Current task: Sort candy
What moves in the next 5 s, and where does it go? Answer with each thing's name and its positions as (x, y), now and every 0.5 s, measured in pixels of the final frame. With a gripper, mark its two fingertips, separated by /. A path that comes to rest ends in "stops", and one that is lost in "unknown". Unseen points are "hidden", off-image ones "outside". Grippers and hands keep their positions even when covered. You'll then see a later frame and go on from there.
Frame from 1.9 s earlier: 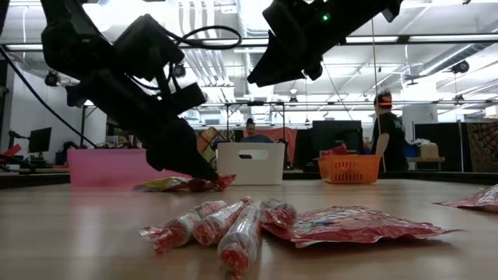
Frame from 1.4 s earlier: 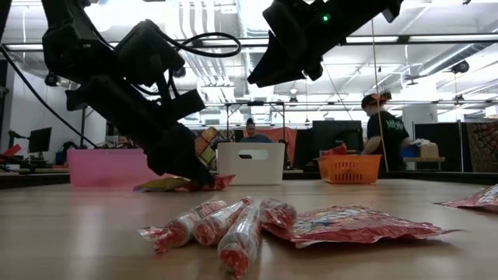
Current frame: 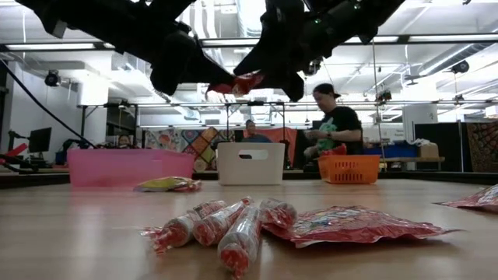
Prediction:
red candy packet: (236, 83) (233, 78) (255, 90) (314, 128) (340, 145) (346, 151) (349, 154) stops
yellow candy packet: (163, 184) (163, 184) (163, 184) (163, 184) (163, 184) (163, 184) (163, 184) (163, 184) (164, 184) (168, 176) (169, 132)
robot's left gripper: (231, 79)/(231, 79) (233, 73)/(233, 73) (225, 76)/(229, 78) (197, 73)/(201, 72) (173, 68)/(174, 65) (165, 97)/(165, 93) (172, 145)/(171, 147) (171, 166)/(172, 175) (170, 180)/(172, 190) (171, 187)/(171, 188) (177, 129)/(177, 129)
robot's right gripper: (236, 74)/(240, 87) (233, 72)/(233, 73) (236, 79)/(236, 80) (301, 123)/(301, 123) (347, 144)/(348, 144) (340, 144)/(345, 145) (335, 120)/(340, 121) (313, 85)/(317, 88) (307, 81)/(311, 85) (309, 89)/(312, 93) (252, 61)/(253, 66)

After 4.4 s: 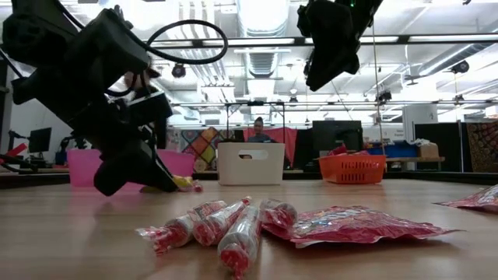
yellow candy packet: (167, 184) (168, 141) (156, 110) (140, 113) (136, 142) (136, 147) (137, 147) (140, 146) (147, 142) (155, 134) (157, 105)
robot's left gripper: (171, 187)/(171, 190) (176, 148)/(176, 148) (156, 86)/(156, 86) (143, 106)/(143, 106) (142, 140)/(142, 140) (145, 142)/(145, 142) (145, 143)/(145, 143) (145, 142)/(145, 142) (154, 135)/(154, 135) (156, 126)/(156, 126) (159, 91)/(159, 91)
robot's right gripper: (309, 86)/(312, 90) (268, 76)/(269, 81) (239, 39)/(241, 43) (263, 80)/(264, 83) (263, 85)/(264, 88) (264, 88)/(265, 91) (265, 90)/(266, 92) (261, 82)/(262, 84) stops

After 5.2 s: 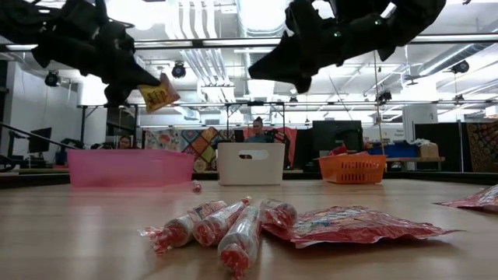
yellow candy packet: (158, 93) (158, 75) (156, 63) (155, 65) (153, 64) (151, 61) (154, 59) (168, 78) (171, 85) (148, 101) (140, 140)
robot's left gripper: (157, 85)/(157, 85) (156, 67)/(156, 67) (152, 51)/(152, 51) (150, 63)/(150, 63) (148, 54)/(148, 54) (147, 50)/(147, 50) (148, 49)/(148, 48) (150, 82)/(150, 79) (142, 72)/(145, 70) stops
robot's right gripper: (249, 73)/(250, 75) (224, 49)/(225, 51) (200, 51)/(201, 53) (193, 41)/(196, 49) (182, 28)/(188, 37) (153, 50)/(159, 57) (154, 52)/(155, 52) (172, 72)/(172, 72) (177, 87)/(178, 88) (149, 95)/(149, 95) (143, 143)/(144, 143)

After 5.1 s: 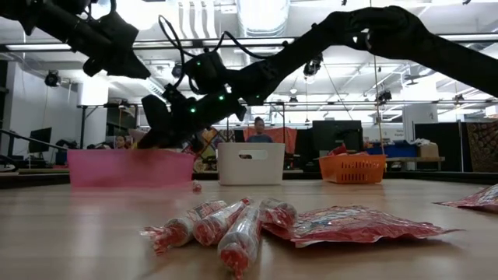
wrapped candy roll: (197, 187) (197, 187) (197, 187) (197, 187) (198, 186) (200, 186) (207, 180) (216, 170) hidden hidden hidden
robot's left gripper: (144, 78)/(147, 76) (145, 82)/(148, 80) (150, 99)/(153, 95) (158, 96)/(159, 91) (159, 100)/(160, 95) (160, 101)/(161, 97) (160, 101)/(161, 97) (160, 102)/(161, 97) stops
robot's right gripper: (142, 143)/(145, 144) (143, 136)/(154, 141) (156, 102)/(162, 107) (190, 121)/(197, 130) (195, 157)/(209, 158) (194, 192)/(207, 191) (208, 197)/(210, 196) (222, 140)/(223, 140) (241, 118)/(242, 117) (243, 144)/(243, 143) (245, 146)/(246, 144)

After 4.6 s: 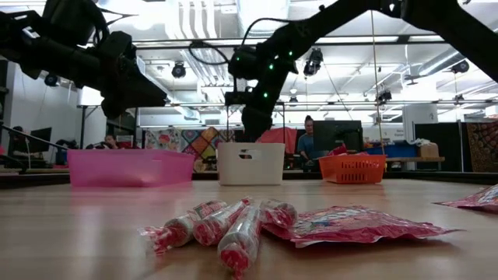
red candy packet: (479, 199) (479, 199) (479, 199) (479, 199) (479, 199) (479, 199) (479, 199) (462, 198) (433, 182) (375, 140) (334, 123)
robot's left gripper: (163, 102)/(164, 98) (163, 105)/(165, 100) (170, 104)/(171, 99) (175, 104)/(176, 98) (176, 87)/(176, 80) (176, 85)/(176, 79) (179, 76)/(179, 69) (184, 59)/(184, 53) (185, 59)/(184, 52) (187, 51)/(186, 45) (188, 50)/(187, 44)
robot's right gripper: (244, 149)/(245, 148) (244, 139)/(246, 137) (243, 108)/(245, 111) (250, 91)/(249, 97) (280, 88)/(276, 96) (425, 102)/(409, 112) outside (496, 207)/(474, 202) (457, 203)/(456, 203) (382, 125)/(382, 125) (338, 117)/(338, 117)

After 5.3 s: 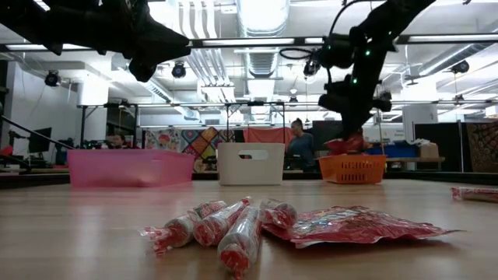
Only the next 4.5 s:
red candy packet: (345, 143) (343, 153) stops
wrapped candy roll: (185, 225) (185, 225) (185, 225) (185, 225) (185, 225) (183, 225) (172, 222) (157, 213) (186, 129) (254, 43)
robot's left gripper: (188, 51)/(187, 44) (188, 51)/(187, 44) (190, 50)/(188, 42) (171, 91)/(172, 78) (168, 148)/(175, 136) (200, 189)/(226, 167) (182, 212)/(204, 212) (174, 219)/(176, 219) (194, 152)/(194, 152) (268, 18)/(268, 18)
robot's right gripper: (346, 138)/(346, 138) (342, 153)/(346, 152) (337, 128)/(348, 127) (339, 90)/(346, 98) (366, 75)/(369, 86) (379, 69)/(378, 81) (384, 67)/(382, 80) (389, 81)/(386, 90) (372, 100)/(365, 107) (337, 8)/(321, 27)

